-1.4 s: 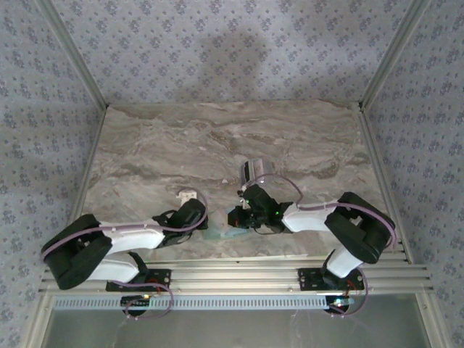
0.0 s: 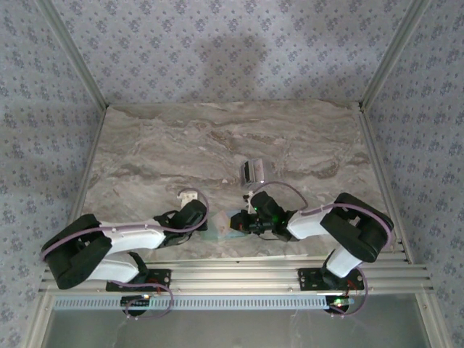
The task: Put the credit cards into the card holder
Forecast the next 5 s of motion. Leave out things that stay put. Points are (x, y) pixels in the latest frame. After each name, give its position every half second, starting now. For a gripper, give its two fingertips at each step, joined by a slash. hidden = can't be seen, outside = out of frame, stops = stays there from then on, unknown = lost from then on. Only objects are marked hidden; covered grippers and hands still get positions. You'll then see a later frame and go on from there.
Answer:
robot's left gripper: (200, 216)/(203, 216) (200, 217)/(203, 216) (200, 217)/(203, 216) (195, 226)/(201, 226) (195, 226)/(201, 227) (204, 233)/(209, 234) stops

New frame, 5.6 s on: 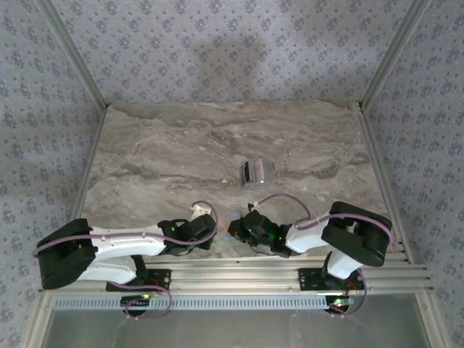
robot's left gripper: (204, 232)/(209, 234) (203, 232)/(209, 234) (202, 232)/(208, 233) (199, 223)/(206, 224) (196, 229)/(200, 229) stops
robot's right gripper: (230, 227)/(230, 227) (227, 228)/(227, 228) (224, 228)/(225, 228) (219, 228)/(221, 228) (220, 228)/(221, 228) (221, 229)/(222, 229) (220, 229)/(220, 229) (218, 227)/(218, 228) (219, 229)/(219, 229) (220, 231)/(220, 231) (221, 233)/(221, 234)

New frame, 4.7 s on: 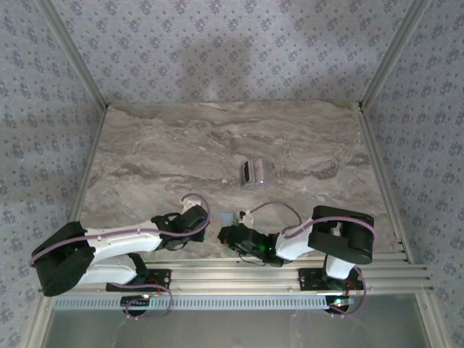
robot's left gripper: (195, 227)/(199, 227) (195, 227)/(200, 227) (196, 227)/(200, 228) (195, 227)/(199, 228) (196, 227)/(200, 228) (196, 227)/(200, 228) (193, 229)/(199, 229) (186, 233)/(192, 233) (188, 229)/(194, 229) (187, 223)/(193, 222) (193, 225)/(198, 225)
robot's right gripper: (220, 233)/(220, 234) (221, 233)/(222, 234) (222, 232)/(222, 232) (222, 230)/(222, 230) (219, 228)/(219, 228) (218, 228)/(218, 228) (214, 228)/(214, 228) (211, 227)/(213, 229) (210, 230)/(219, 233) (217, 232)/(228, 234) (219, 233)/(231, 233)

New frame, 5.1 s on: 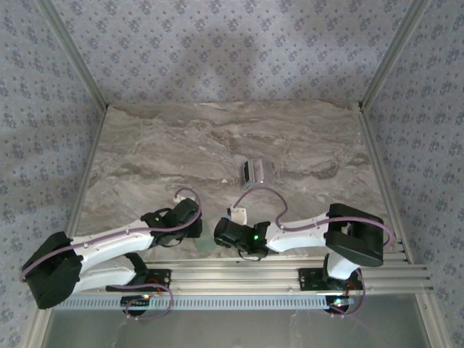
green card holder with clear sleeves: (215, 233) (216, 232) (217, 232) (217, 232) (217, 232) (217, 232) (217, 232) (218, 230) (225, 224) stops
robot's left gripper: (194, 225)/(198, 225) (198, 224)/(202, 224) (199, 222)/(203, 222) (198, 222)/(203, 222) (196, 225)/(198, 225) (194, 230)/(197, 230) (194, 230)/(197, 230) (195, 229)/(198, 230) (207, 218)/(210, 218) stops
robot's right gripper: (220, 233)/(231, 233) (228, 230)/(240, 230) (226, 224)/(234, 223) (221, 226)/(227, 225) (223, 224)/(224, 224) (221, 225)/(222, 225) (215, 228)/(215, 228) (215, 229)/(222, 227) (232, 218)/(242, 215) (235, 208)/(245, 205) (236, 208)/(240, 207)

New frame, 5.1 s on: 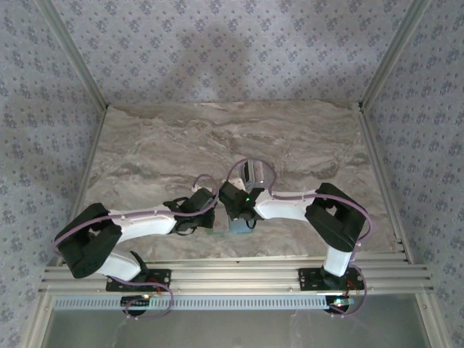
robot's left gripper: (207, 215)/(210, 215) (207, 215)/(210, 215) (208, 215)/(211, 215) (206, 216)/(210, 216) (198, 219)/(205, 219) (186, 218)/(197, 216) (182, 219)/(198, 217) (199, 192)/(215, 190) (223, 157)/(236, 155) (231, 168)/(242, 166) (233, 173)/(243, 171)
robot's right gripper: (236, 207)/(240, 206) (238, 204)/(239, 204) (227, 208)/(231, 206) (217, 219)/(228, 216) (210, 221)/(224, 218) (205, 222)/(220, 217) (208, 224)/(218, 220) (246, 175)/(258, 175) (253, 161)/(264, 161) (253, 166)/(264, 166) (249, 167)/(258, 167)

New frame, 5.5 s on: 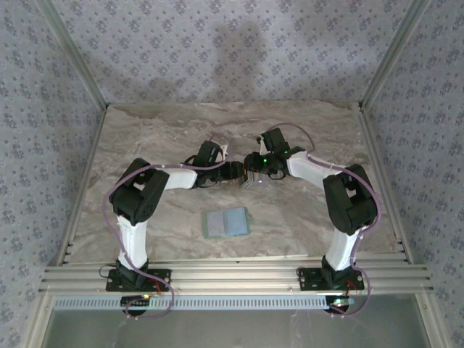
white card with red pattern: (253, 171) (253, 171) (252, 171) (252, 171) (252, 171) (253, 171) (255, 171) (259, 171) (263, 171) (253, 185) (241, 201)
robot's left gripper: (235, 173)/(244, 171) (235, 172)/(245, 170) (236, 172)/(245, 169) (237, 171)/(246, 169) (237, 171)/(246, 169) (237, 171)/(247, 169) (237, 171)/(247, 169) (238, 171)/(247, 169) (234, 171)/(244, 169) (212, 179)/(226, 179) (205, 204)/(220, 206)
robot's right gripper: (246, 166)/(254, 167) (246, 166)/(254, 167) (247, 167)/(254, 169) (248, 166)/(253, 168) (249, 167)/(254, 168) (251, 169)/(255, 170) (258, 169)/(260, 169) (266, 168)/(266, 168) (274, 166)/(275, 166) (257, 181)/(257, 181) (237, 202)/(238, 202)

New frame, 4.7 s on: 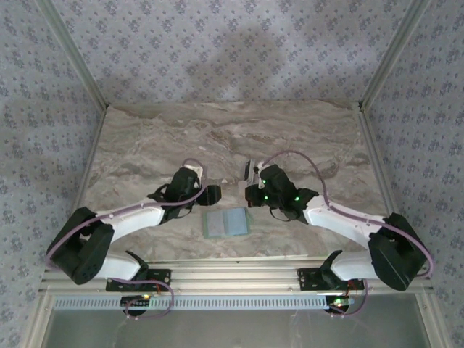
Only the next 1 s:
white card with red pattern: (245, 194) (238, 206) (232, 216)
robot's left gripper: (205, 190)/(219, 191) (203, 206)/(218, 209) (200, 212)/(213, 215)
robot's right gripper: (246, 192)/(247, 192) (235, 206)/(235, 205) (234, 214)/(235, 214)

